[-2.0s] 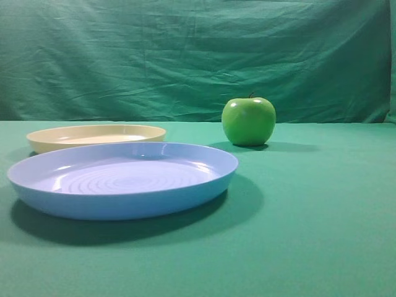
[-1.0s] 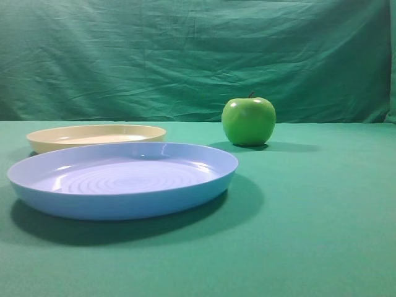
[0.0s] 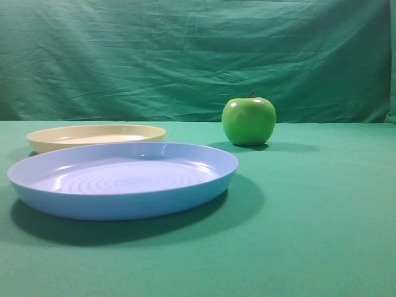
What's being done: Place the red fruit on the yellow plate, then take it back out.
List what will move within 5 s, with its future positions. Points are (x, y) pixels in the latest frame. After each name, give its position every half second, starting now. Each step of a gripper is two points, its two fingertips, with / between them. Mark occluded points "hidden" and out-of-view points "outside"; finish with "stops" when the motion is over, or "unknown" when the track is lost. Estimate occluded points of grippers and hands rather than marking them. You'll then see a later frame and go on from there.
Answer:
red fruit: hidden hidden hidden hidden hidden hidden (352, 8) hidden (133, 78) (125, 117) (108, 124)
black robot gripper: outside outside outside outside outside outside (320, 20)/(371, 7) outside (110, 81)/(149, 67) (106, 112)/(146, 99) (116, 67)/(148, 62)

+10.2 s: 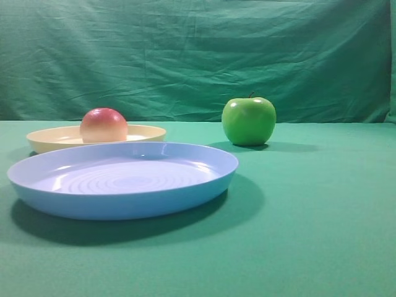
red fruit: (104, 126) (104, 126) (104, 126) (104, 126) (104, 126) (104, 126) (104, 126) (106, 115) (109, 93) (199, 64) (296, 34)
black robot gripper: outside outside outside outside outside (135, 53)/(155, 56) (95, 102)/(138, 102) (81, 119)/(129, 114) (93, 106)/(129, 96) (181, 80)/(217, 68) (276, 53)/(312, 39)

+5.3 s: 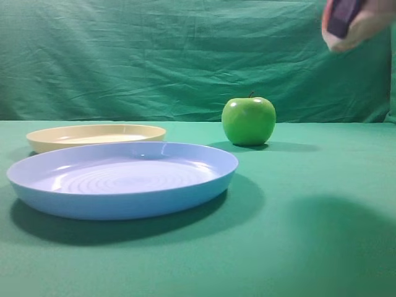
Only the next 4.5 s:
black robot gripper: (337, 36)/(373, 20) outside outside (374, 57)/(385, 52) outside outside outside outside outside outside

